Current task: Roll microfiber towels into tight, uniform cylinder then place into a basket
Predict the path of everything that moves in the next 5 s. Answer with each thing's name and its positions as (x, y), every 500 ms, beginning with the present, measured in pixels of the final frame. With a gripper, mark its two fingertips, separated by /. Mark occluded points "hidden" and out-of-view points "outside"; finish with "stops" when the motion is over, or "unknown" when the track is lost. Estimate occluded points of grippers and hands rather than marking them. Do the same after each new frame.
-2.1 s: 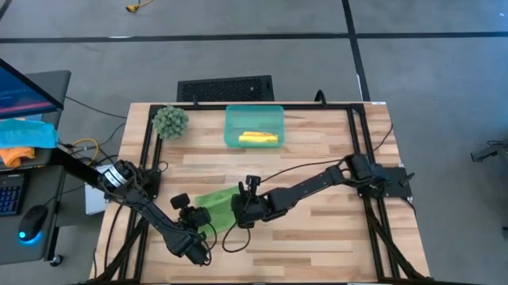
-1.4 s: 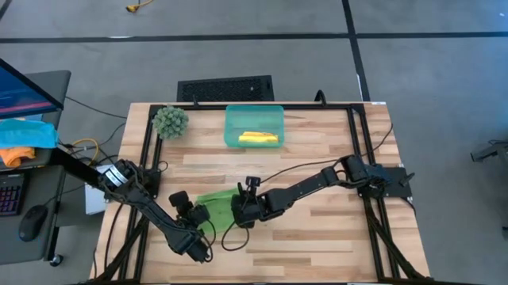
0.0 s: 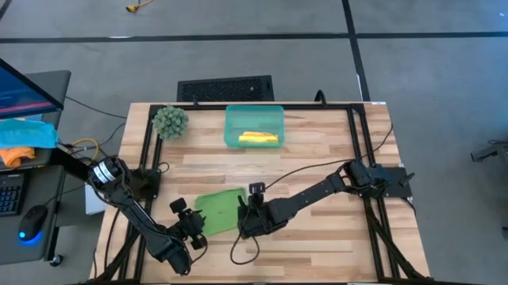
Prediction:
robot's left gripper: (202, 210)/(205, 216) (214, 220)/(216, 226) (219, 224)/(220, 231) (218, 222)/(218, 229) (215, 222)/(216, 229) (217, 227)/(218, 233) (216, 229)/(216, 239) (215, 230)/(215, 242) (212, 234)/(212, 245) (207, 230)/(207, 241) (206, 226)/(207, 237)
robot's right gripper: (249, 205)/(248, 198) (265, 201)/(265, 195) (280, 199)/(281, 193) (287, 193)/(289, 187) (282, 199)/(284, 193) (272, 219)/(272, 212) (264, 234)/(262, 226) (256, 235)/(254, 222) (247, 233)/(245, 221) (244, 229)/(241, 217) (244, 226)/(242, 214)

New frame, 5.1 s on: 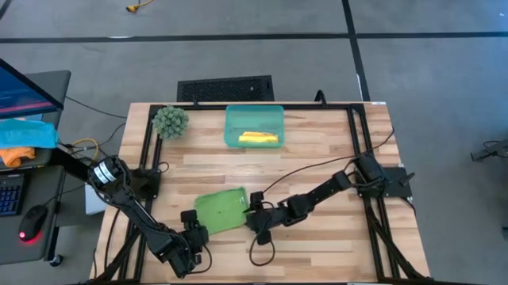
green microfiber towel: (221, 211) (223, 210) (224, 214) (225, 220) (227, 225) (230, 222) (234, 216) (236, 218) (235, 234) (233, 225) (232, 217)
robot's left gripper: (206, 225)/(207, 236) (206, 225)/(206, 228) (206, 225)/(206, 226) (204, 230)/(204, 230) (204, 239)/(204, 239) (203, 235)/(203, 235) (208, 224)/(209, 224) (213, 226)/(213, 226) (205, 251)/(205, 251) (205, 237)/(205, 238) (206, 229)/(206, 229)
robot's right gripper: (244, 224)/(243, 212) (246, 224)/(245, 215) (247, 222)/(247, 221) (248, 228)/(248, 228) (250, 242)/(250, 241) (249, 247)/(249, 247) (252, 242)/(252, 242) (258, 238)/(258, 237) (255, 251)/(255, 250) (253, 247)/(253, 247) (254, 234)/(254, 234)

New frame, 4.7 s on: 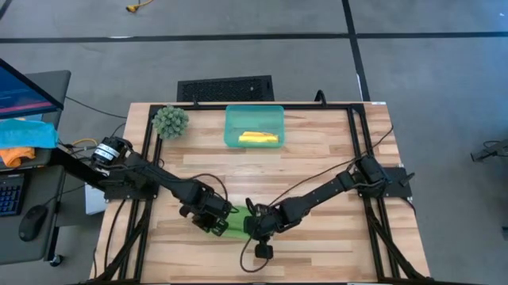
robot's left gripper: (205, 232)/(205, 232) (205, 237)/(205, 237) (201, 246)/(202, 246) (202, 246)/(202, 246) (203, 231)/(203, 231) (205, 225)/(205, 225) stops
robot's right gripper: (253, 241)/(253, 241) (255, 244)/(255, 244) (250, 235)/(250, 234) (252, 243)/(252, 242) (250, 237)/(250, 236) (251, 238)/(251, 237) (250, 236)/(250, 234) (253, 237)/(254, 229) (254, 247)/(250, 240) (250, 244)/(244, 236) (245, 237)/(239, 228)

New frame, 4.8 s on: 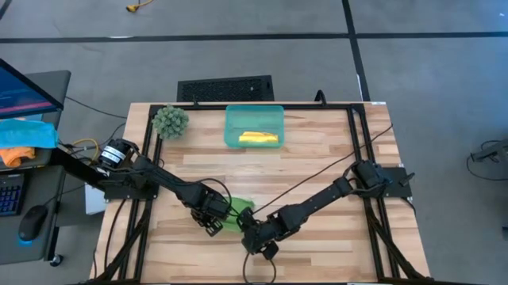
robot's left gripper: (202, 222)/(203, 222) (202, 222)/(202, 223) (202, 222)/(203, 222) (201, 220)/(204, 226) (201, 217)/(203, 224) (208, 227)/(208, 235) (210, 215)/(210, 223) (209, 217)/(209, 224) (207, 224)/(208, 231) stops
robot's right gripper: (247, 242)/(241, 232) (247, 233)/(242, 224) (248, 232)/(244, 225) (246, 228)/(246, 228) (247, 229)/(246, 228) (247, 228)/(246, 228) (248, 229)/(247, 229) (248, 231)/(247, 229) (258, 231)/(255, 222) (248, 239)/(244, 233) (245, 238)/(239, 227)

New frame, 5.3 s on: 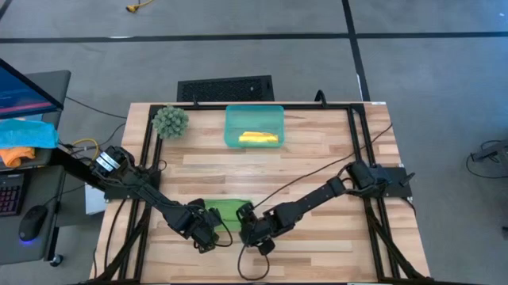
green microfiber towel: (227, 215) (226, 215) (225, 215) (225, 215) (224, 215) (224, 218) (225, 224) stops
robot's left gripper: (207, 226)/(209, 233) (208, 226)/(209, 233) (204, 224)/(204, 231) (207, 229)/(207, 237) (206, 225)/(206, 232) (205, 222)/(206, 227) (201, 237)/(201, 238) (198, 227)/(199, 227) (200, 223)/(201, 223) (201, 231)/(202, 231) (200, 231)/(200, 231)
robot's right gripper: (247, 235)/(241, 226) (244, 228)/(242, 221) (244, 225)/(243, 223) (244, 226)/(243, 224) (244, 226)/(244, 225) (245, 228)/(244, 227) (245, 244)/(245, 244) (242, 250)/(242, 249) (242, 247)/(242, 245) (245, 242)/(245, 237) (248, 243)/(246, 232)

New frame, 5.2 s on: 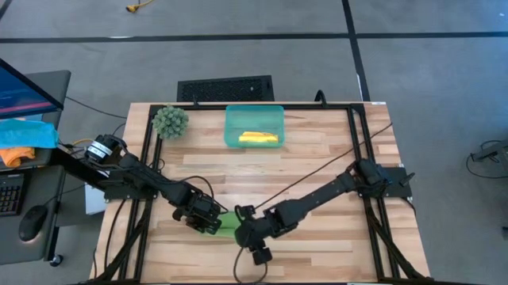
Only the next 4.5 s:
robot's left gripper: (200, 230)/(200, 231) (200, 230)/(200, 231) (200, 230)/(201, 231) (206, 233)/(207, 234) (203, 235)/(206, 240) (204, 228)/(206, 234) (211, 241)/(211, 248) (213, 231)/(214, 238) (211, 226)/(213, 232) (210, 220)/(211, 225)
robot's right gripper: (243, 248)/(240, 238) (238, 244)/(235, 236) (238, 236)/(237, 229) stops

